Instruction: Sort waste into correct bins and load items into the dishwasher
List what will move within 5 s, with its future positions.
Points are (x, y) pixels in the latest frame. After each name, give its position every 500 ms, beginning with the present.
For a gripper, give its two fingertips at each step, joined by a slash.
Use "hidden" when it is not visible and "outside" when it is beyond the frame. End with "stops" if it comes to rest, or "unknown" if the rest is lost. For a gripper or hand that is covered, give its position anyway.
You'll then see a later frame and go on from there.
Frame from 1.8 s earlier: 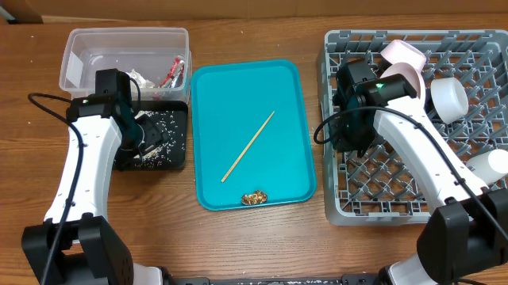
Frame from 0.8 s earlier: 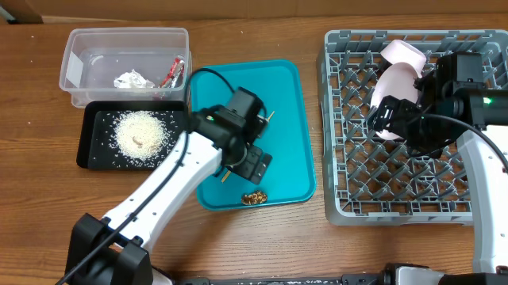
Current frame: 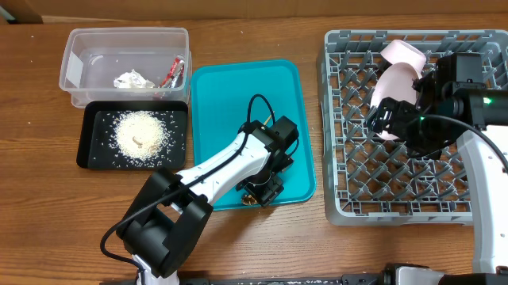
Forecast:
brown food scrap: (254, 198) (251, 199) (180, 162) (129, 140) stops
wooden chopstick: (248, 146) (248, 146) (248, 146) (248, 146) (248, 146) (248, 146) (248, 146) (248, 147) (251, 149) (253, 150) (259, 155)
robot's left gripper: (246, 185)/(265, 202) (252, 194)/(254, 197) (204, 144)/(207, 144) (124, 137)/(128, 135) (121, 145)/(134, 139) (111, 124)/(135, 111) (115, 133)/(140, 120) stops
robot's right gripper: (368, 126)/(406, 143) (368, 126)/(406, 144) (369, 128)/(405, 145) (369, 128)/(405, 145) (369, 128)/(405, 145) (308, 106)/(347, 111) (240, 126)/(276, 134) (250, 142)/(283, 151) (252, 146)/(281, 152) (245, 146)/(275, 155) (259, 153)/(264, 155)

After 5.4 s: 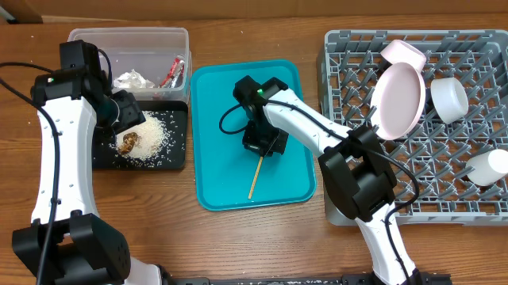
wooden chopstick: (262, 155) (293, 131) (327, 113) (352, 127) (343, 142) (335, 149) stops
robot's left gripper: (115, 133)/(140, 120) (115, 133)/(140, 120) (115, 133)/(140, 119) (137, 126)/(163, 115) (149, 124)/(176, 116) (149, 124)/(176, 116) (171, 124)/(212, 123) (154, 173)/(198, 168) (120, 183)/(171, 179) (130, 184)/(178, 178) (133, 182)/(180, 176)
robot's right gripper: (263, 156)/(264, 156) (274, 150)/(274, 150) (338, 106)/(339, 106) (351, 129)/(351, 129) (340, 133)/(350, 132) (338, 132)/(350, 132) (347, 80)/(380, 86) (370, 122)/(412, 133) (385, 142)/(431, 150) (385, 145)/(430, 153) (382, 149)/(428, 155)

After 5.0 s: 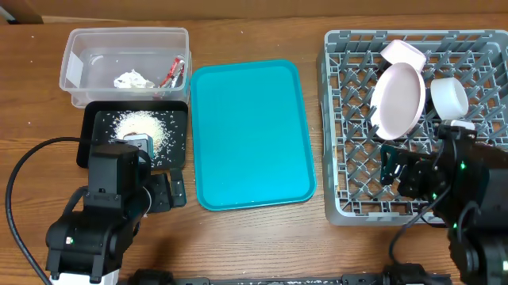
robot's left gripper: (133, 182)/(180, 176) (134, 182)/(180, 177) (134, 182)/(180, 177) (134, 182)/(180, 177) (134, 182)/(180, 177) (123, 184)/(171, 177) (133, 172)/(175, 166) (141, 168)/(182, 167) stops
robot's right gripper: (382, 149)/(428, 155) (374, 154)/(419, 150) (372, 155)/(415, 151) (361, 164)/(403, 156) stops

